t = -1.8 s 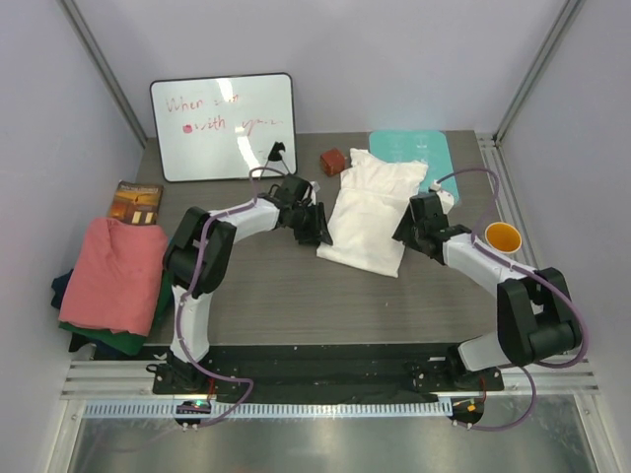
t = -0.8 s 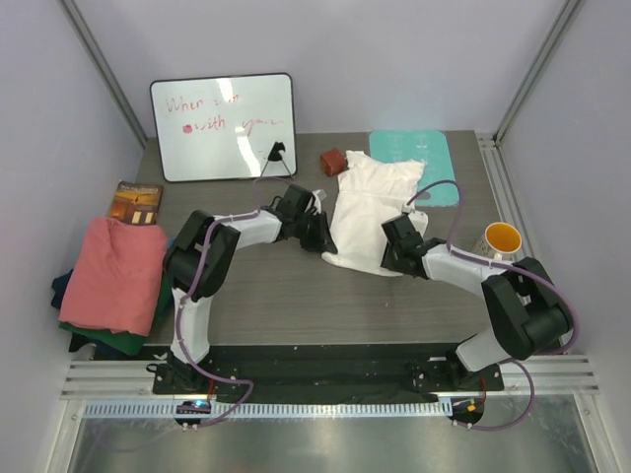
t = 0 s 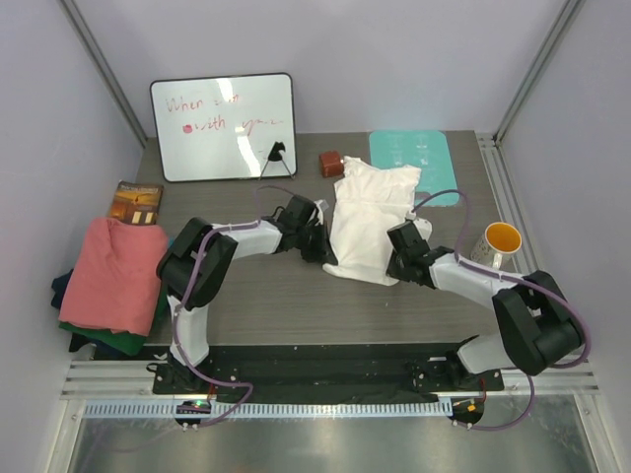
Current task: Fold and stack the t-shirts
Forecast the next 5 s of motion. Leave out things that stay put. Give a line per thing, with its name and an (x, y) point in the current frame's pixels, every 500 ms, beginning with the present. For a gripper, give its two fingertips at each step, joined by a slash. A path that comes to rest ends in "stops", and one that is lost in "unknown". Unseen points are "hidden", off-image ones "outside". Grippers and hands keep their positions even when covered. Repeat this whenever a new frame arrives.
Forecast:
white t-shirt: (371, 221) (364, 239) (359, 251) (360, 237) (360, 223) (357, 217) (357, 213) stops
robot's left gripper: (336, 264)/(336, 264) (329, 287)/(329, 287) (326, 301)/(326, 301) (327, 281)/(327, 281) (326, 222)/(326, 222) (327, 204)/(327, 204) (326, 190)/(327, 189) (323, 194)/(335, 192) (303, 181)/(315, 178) (315, 180)/(323, 179) (347, 216)/(353, 216)
robot's right gripper: (392, 272)/(392, 272) (390, 291)/(390, 291) (389, 303)/(389, 303) (387, 286)/(387, 286) (394, 232)/(394, 232) (389, 217)/(389, 217) (386, 200)/(386, 200) (389, 203)/(395, 205) (406, 187)/(412, 189) (406, 184)/(411, 186) (383, 203)/(388, 205)

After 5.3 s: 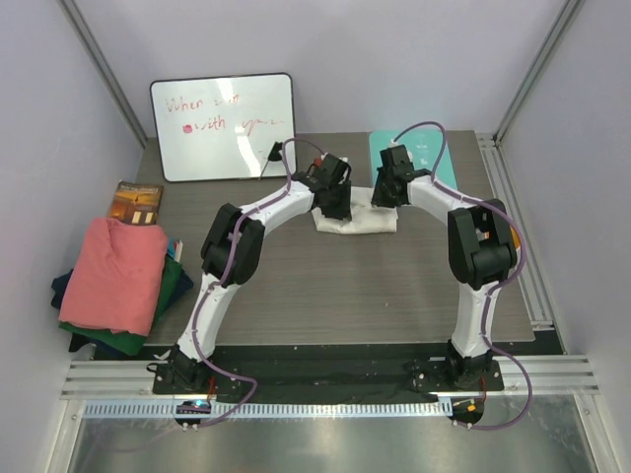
white t-shirt: (356, 210) (360, 219) (368, 232) (366, 236) (361, 237) (358, 238) (360, 243) (356, 250) (345, 254) stops
robot's left gripper: (345, 218)/(351, 218) (351, 232)/(356, 232) (356, 248)/(361, 249) (355, 251)/(359, 251) (355, 252)/(358, 252) (356, 254)/(358, 254) (360, 263)/(361, 263) (352, 271)/(360, 272) (324, 266)/(334, 267) (306, 257)/(317, 258) (302, 264)/(311, 263)
robot's right gripper: (373, 203)/(376, 204) (373, 190)/(376, 191) (377, 187)/(381, 188) (370, 245)/(374, 246) (363, 241)/(366, 241) (359, 231)/(363, 231) (351, 203)/(354, 203) (361, 199)/(366, 200) (375, 246)/(378, 246) stops

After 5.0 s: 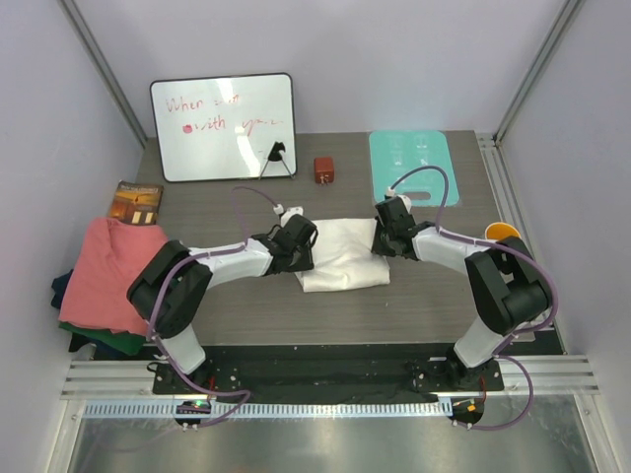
white t-shirt: (342, 255) (340, 256) (325, 260) (325, 262) (322, 259) (321, 258) (328, 260) (328, 260) (328, 260) (332, 259) (336, 258)
robot's left gripper: (301, 265)/(309, 264) (295, 266)/(304, 264) (287, 237)/(297, 235) (298, 284)/(308, 284) (296, 282)/(305, 282) (291, 283)/(300, 282) (258, 290)/(275, 289) (264, 288)/(279, 283) (280, 280)/(291, 273) (302, 265)/(311, 259) (322, 263)/(330, 259)
robot's right gripper: (374, 249)/(377, 250) (376, 251)/(380, 251) (376, 223)/(380, 223) (351, 275)/(355, 275) (347, 270)/(350, 270) (349, 266)/(352, 267) (364, 268)/(367, 269) stops

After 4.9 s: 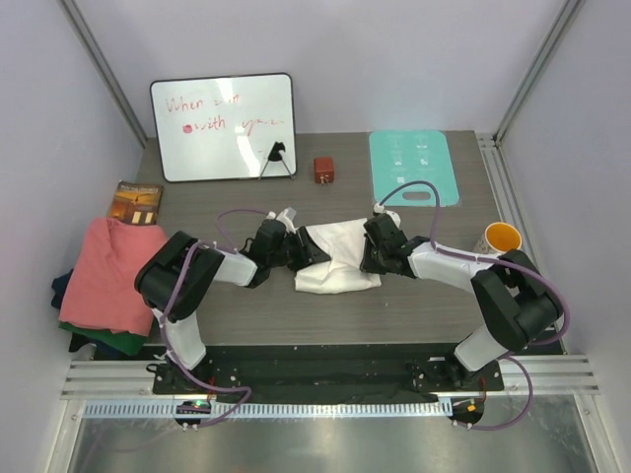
white t-shirt: (336, 257) (334, 262) (299, 264) (266, 259) (230, 242) (186, 218) (136, 231) (114, 244) (117, 262) (119, 274) (121, 281)
robot's left gripper: (321, 263)/(329, 259) (323, 263)/(324, 263) (278, 265)/(280, 265) (253, 264)/(254, 264) (209, 233)/(211, 232) (172, 203)/(174, 203) (118, 234)/(120, 233) (98, 233)/(100, 232) (107, 264)/(109, 263) (95, 267)/(103, 258) (82, 271)/(96, 253)
robot's right gripper: (363, 268)/(366, 268) (363, 268)/(366, 269) (375, 281)/(382, 282) (380, 282)/(388, 282) (381, 281)/(389, 282) (380, 282)/(387, 282) (377, 281)/(383, 281) (372, 279)/(379, 280) (367, 277)/(373, 278) (366, 277)/(372, 278) (361, 276)/(366, 277)

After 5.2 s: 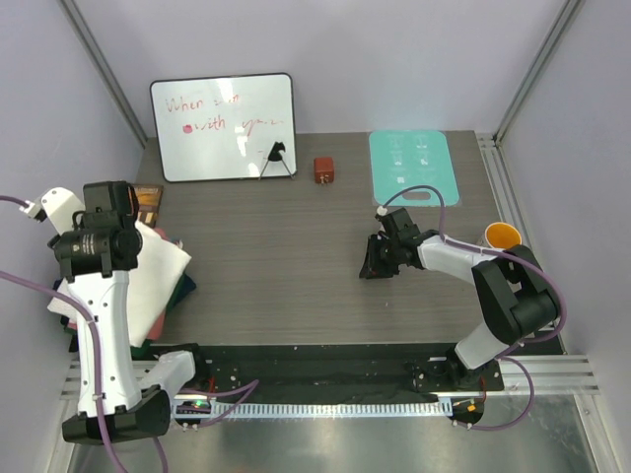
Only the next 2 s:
robot's left gripper: (85, 268)/(97, 254) (119, 269)/(131, 259) (123, 273)/(135, 260) (180, 214)/(192, 205) (267, 258)/(282, 255)

